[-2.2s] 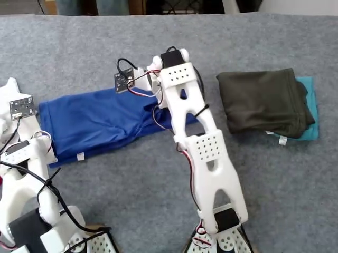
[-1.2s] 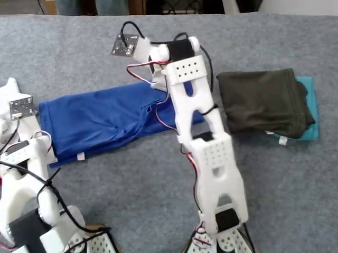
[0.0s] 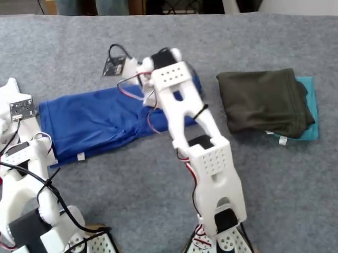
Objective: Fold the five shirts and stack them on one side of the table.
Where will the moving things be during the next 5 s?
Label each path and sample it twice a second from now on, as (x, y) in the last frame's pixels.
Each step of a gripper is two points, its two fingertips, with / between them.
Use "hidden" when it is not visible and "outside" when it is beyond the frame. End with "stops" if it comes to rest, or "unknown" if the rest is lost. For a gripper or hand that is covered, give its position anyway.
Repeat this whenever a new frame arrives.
blue shirt: (116, 118) (116, 118) (116, 118) (116, 118) (116, 118) (116, 118) (116, 117) (118, 117) (124, 114) (138, 112) (153, 108)
left gripper: (48, 160)/(43, 161) (48, 160)/(43, 161) (48, 160)/(43, 161) (44, 155)/(39, 157) (34, 138)/(25, 143) (54, 135)/(40, 140) (60, 140)/(47, 142) (59, 137)/(54, 138) (70, 126)/(67, 128) (111, 117)/(108, 118) (159, 106)/(155, 106)
right gripper: (156, 105)/(160, 104) (173, 105)/(176, 104) (176, 96)/(180, 95) (182, 98)/(186, 96) (188, 84)/(192, 83) (192, 81)/(196, 80) (193, 81)/(197, 79) (198, 78)/(202, 76) (231, 79)/(236, 77) (293, 77)/(298, 76) (312, 84)/(317, 84)

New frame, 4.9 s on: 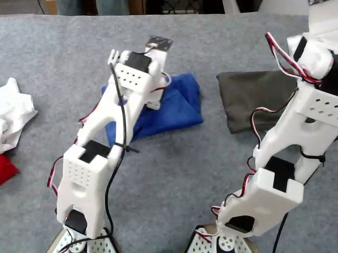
blue shirt: (151, 109) (158, 105) (162, 104) stops
left gripper: (154, 107)/(150, 107) (179, 103)/(175, 103) (194, 98)/(185, 100) (202, 90)/(185, 96) (158, 75)/(145, 81) (126, 87)/(120, 88) (125, 88)/(120, 89) (124, 88)/(119, 89) (122, 88)/(117, 89) (120, 88)/(115, 89) (118, 87)/(113, 88)
right gripper: (313, 84)/(318, 84) (312, 84)/(317, 84) (312, 84)/(317, 84) (312, 84)/(317, 84) (258, 86)/(262, 85) (194, 102)/(198, 101) (194, 117)/(198, 116) (200, 112)/(204, 111) (198, 101)/(202, 100) (196, 90)/(201, 89) (197, 82)/(201, 81)

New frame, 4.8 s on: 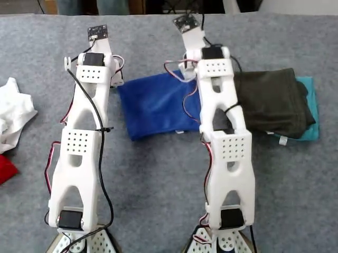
left gripper: (119, 87)/(114, 89) (116, 86)/(111, 87) (110, 84)/(105, 85) (108, 83)/(103, 84) (108, 83)/(103, 84) (108, 83)/(103, 84) (108, 82)/(103, 84) (116, 77)/(107, 82) (126, 75)/(111, 84) (130, 84)/(115, 92) (129, 83)/(115, 91)
right gripper: (195, 83)/(200, 82) (199, 79)/(203, 78) (189, 115)/(199, 115) (175, 107)/(191, 111) (179, 108)/(197, 112) (177, 111)/(195, 114) (181, 109)/(189, 111) stops

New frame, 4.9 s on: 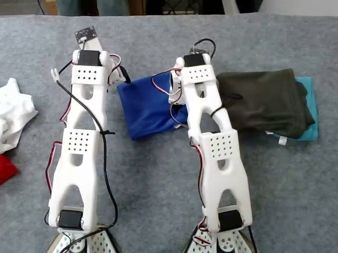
blue shirt: (162, 102) (162, 102) (162, 102) (162, 101) (185, 82) (224, 73) (264, 80) (268, 89) (269, 97) (269, 105) (269, 106)
left gripper: (129, 83)/(114, 91) (131, 85)/(119, 92) (132, 87)/(123, 92) (130, 89)/(126, 91) (157, 68)/(153, 71) (195, 56)/(192, 59) (232, 58)/(230, 62) (203, 63)/(200, 67) (121, 68)/(117, 72) (39, 73)/(33, 77) outside
right gripper: (183, 109)/(187, 110) (183, 109)/(187, 110) (183, 109)/(187, 110) (183, 109)/(187, 110) (213, 95)/(218, 96) (257, 90)/(261, 91) (297, 96)/(301, 98) (292, 99)/(297, 101) (269, 97)/(277, 99) (247, 95)/(256, 97) (216, 119)/(225, 121)

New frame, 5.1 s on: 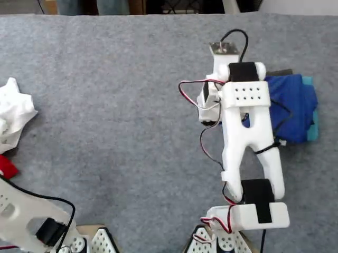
red shirt: (5, 170) (7, 170) (22, 149) (45, 156) (68, 163) (86, 168) (94, 166) (119, 160) stops
left gripper: outside outside (49, 120)/(43, 126) (33, 134)/(28, 140) (17, 148)/(14, 153) (6, 160)/(2, 165) (14, 156)/(8, 166) (34, 141)/(27, 152) (45, 138)/(38, 147) (41, 137)/(35, 146) (38, 136)/(32, 145)
right gripper: (210, 125)/(218, 126) (210, 130)/(218, 131) (210, 130)/(218, 131) (182, 140)/(190, 138) (153, 150)/(163, 146) (133, 155)/(142, 150) (153, 140)/(158, 138) (198, 121)/(204, 120) (191, 111)/(200, 110) (170, 126)/(178, 124) (150, 140)/(156, 138)

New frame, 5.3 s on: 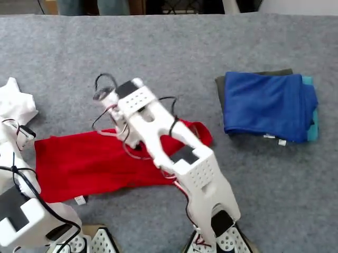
red shirt: (120, 160) (122, 158) (126, 149) (127, 149) (128, 150) (128, 150) (128, 150) (128, 150) (128, 148) (129, 146) (130, 145)
left gripper: (35, 135)/(30, 144) (35, 135)/(30, 144) (35, 135)/(30, 144) (35, 135)/(30, 144) (35, 135)/(30, 144) (36, 135)/(30, 144) (37, 134)/(31, 143) (37, 134)/(31, 143) (38, 136)/(31, 145) (46, 132)/(35, 143) (61, 120)/(43, 136)
right gripper: (137, 149)/(143, 146) (154, 113)/(158, 111) (128, 100)/(133, 98) (138, 97)/(143, 95) (148, 94)/(153, 92) (150, 95)/(158, 92) (150, 96)/(158, 94) (151, 97)/(157, 94) (151, 91)/(155, 89) (155, 82)/(159, 80) (164, 77)/(168, 76)

